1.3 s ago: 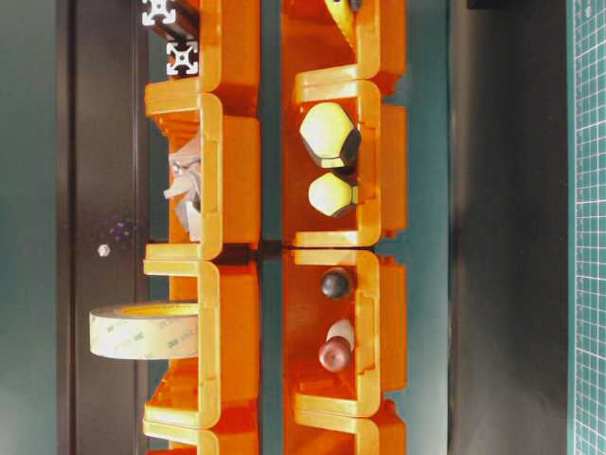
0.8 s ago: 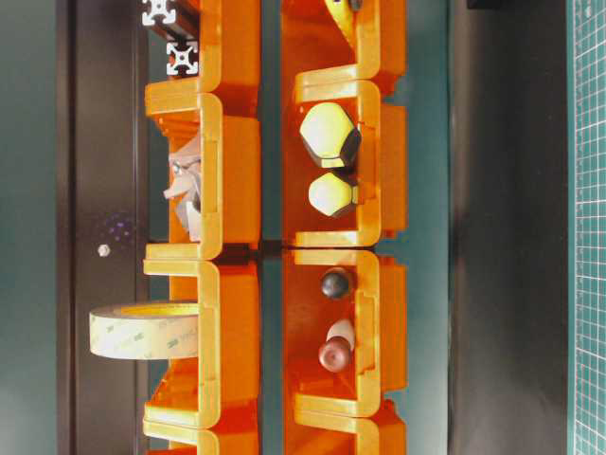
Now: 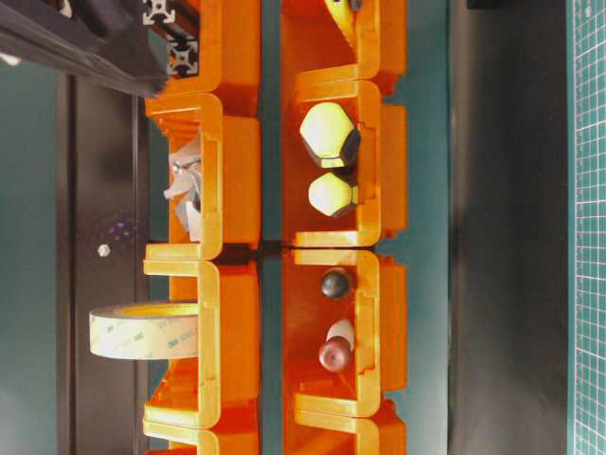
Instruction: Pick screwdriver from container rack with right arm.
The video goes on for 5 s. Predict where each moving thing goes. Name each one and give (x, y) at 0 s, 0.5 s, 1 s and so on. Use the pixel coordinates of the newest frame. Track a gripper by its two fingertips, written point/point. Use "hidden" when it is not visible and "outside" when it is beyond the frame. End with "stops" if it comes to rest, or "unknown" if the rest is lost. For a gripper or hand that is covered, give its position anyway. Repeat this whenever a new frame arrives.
large yellow and black screwdriver: (330, 136) (330, 136) (330, 136) (330, 136) (330, 136) (330, 136) (313, 133) (303, 119) (317, 64) (279, 36) (352, 71)
black robot gripper: (153, 93)/(165, 78) (152, 46)/(188, 39) (176, 47)/(253, 37) (222, 68)/(341, 53) (266, 131)/(380, 122) (300, 156)/(399, 150) (288, 147)/(356, 146) (281, 126)/(326, 130) outside outside outside

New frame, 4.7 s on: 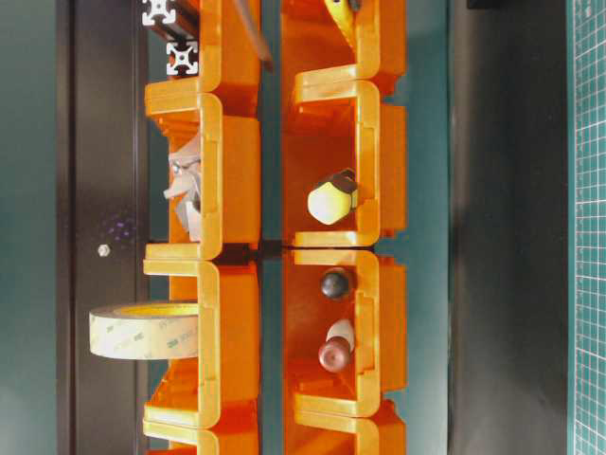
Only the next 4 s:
large yellow and black screwdriver: (252, 30) (427, 101) hidden hidden hidden hidden hidden hidden hidden

